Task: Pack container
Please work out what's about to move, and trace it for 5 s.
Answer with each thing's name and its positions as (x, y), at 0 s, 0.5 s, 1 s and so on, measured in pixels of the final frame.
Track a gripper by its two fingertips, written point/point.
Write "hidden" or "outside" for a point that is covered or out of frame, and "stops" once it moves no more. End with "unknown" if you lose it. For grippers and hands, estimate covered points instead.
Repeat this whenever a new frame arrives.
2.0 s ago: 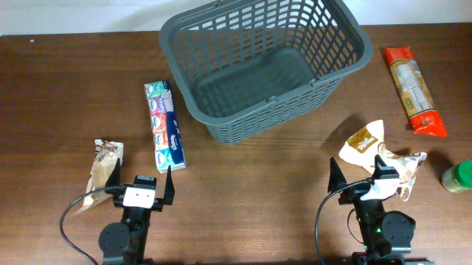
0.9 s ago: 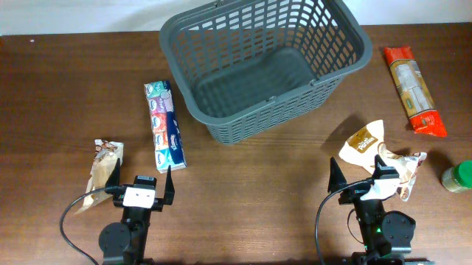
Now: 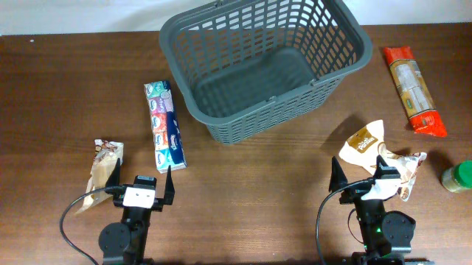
robot's left gripper: (125, 162)/(166, 167) (164, 165)/(196, 180) (184, 178)/(210, 205) (118, 192)/(163, 199) (131, 182)/(174, 190) (197, 170)/(229, 209) (231, 189)/(270, 218) (237, 184)/(275, 210) (239, 186)/(277, 211) (265, 192)/(265, 192) (253, 168)/(253, 168)
robot's right gripper: (337, 159)/(375, 157) (313, 170)/(341, 160) (300, 185)/(321, 164) (338, 153)/(376, 143) (388, 102)/(444, 91) (365, 69)/(413, 60) (370, 54)/(421, 52) (343, 20)/(389, 15) (298, 48)/(336, 39) (323, 49)/(323, 49) (331, 53)/(331, 53)

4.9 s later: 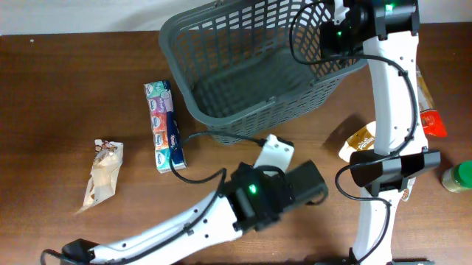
grey plastic basket: (265, 66) (265, 66) (266, 65) (267, 63) (266, 60) (265, 58) stops
robot's left gripper: (257, 174)/(257, 174) (262, 163)/(262, 163) (248, 148)/(248, 148) (241, 134)/(241, 134) (228, 117)/(228, 117) (208, 109)/(208, 109) (200, 107)/(200, 107) (200, 98)/(200, 98) (179, 88)/(179, 88) (48, 141)/(110, 125) (16, 172)/(80, 147)
robot's right gripper: (331, 49)/(331, 49) (329, 64)/(329, 64) (329, 66)/(329, 66) (330, 70)/(330, 70) (329, 73)/(329, 73) (315, 76)/(315, 76) (315, 76)/(315, 76) (315, 74)/(315, 74) (350, 51)/(350, 51) (435, 60)/outside outside

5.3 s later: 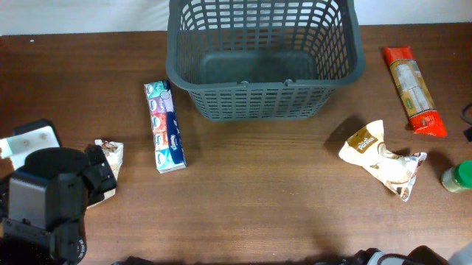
jar with green lid: (459, 177) (459, 177) (459, 177) (459, 177) (459, 174) (458, 174) (455, 181) (452, 188) stops
robot's right gripper: outside outside outside outside (470, 165)/outside (467, 159)/outside (463, 162)/outside (462, 164)/outside (460, 167)/outside (454, 172)/(470, 206) (444, 172)/(461, 205)

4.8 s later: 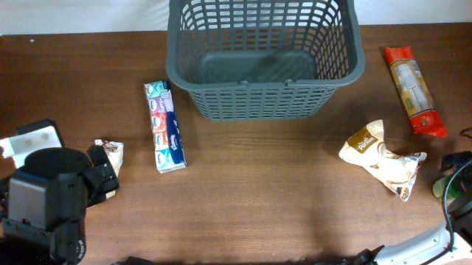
robot's right gripper: (445, 174)/(461, 207) (443, 170)/(460, 203) (442, 171)/(460, 203) (442, 169)/(462, 201) (441, 169)/(461, 201) (437, 171)/(456, 202) (438, 173)/(456, 201) (440, 178)/(452, 197) outside (435, 9)/(455, 24) (325, 11)/(353, 9)

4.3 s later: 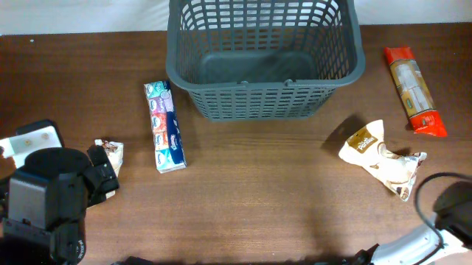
jar with green lid: hidden hidden hidden (319, 47) (314, 52) (305, 61) (297, 71) (297, 77) (297, 83) stops
robot's right gripper: outside (338, 10)/(364, 11) (317, 12)/(344, 10) (299, 38)/(322, 40) (300, 46)/(323, 48) (287, 56)/(308, 58) (286, 64)/(307, 64) (285, 76)/(306, 77) (286, 87)/(306, 88) (286, 87)/(306, 87) (280, 87)/(312, 87)

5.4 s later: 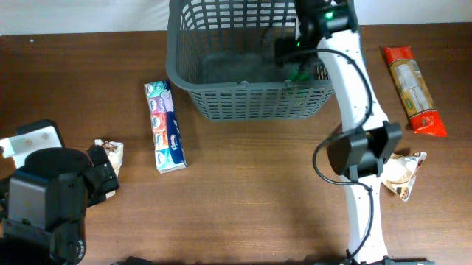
robot's right gripper: (279, 58)/(314, 57) (361, 22)/(406, 31) (468, 28)/outside (441, 87)/outside (449, 78)/outside (437, 70)/outside (416, 95)/(452, 92) (409, 104)/(444, 101) (402, 107)/(435, 103) (403, 108)/(430, 105) (418, 104)/(420, 104)

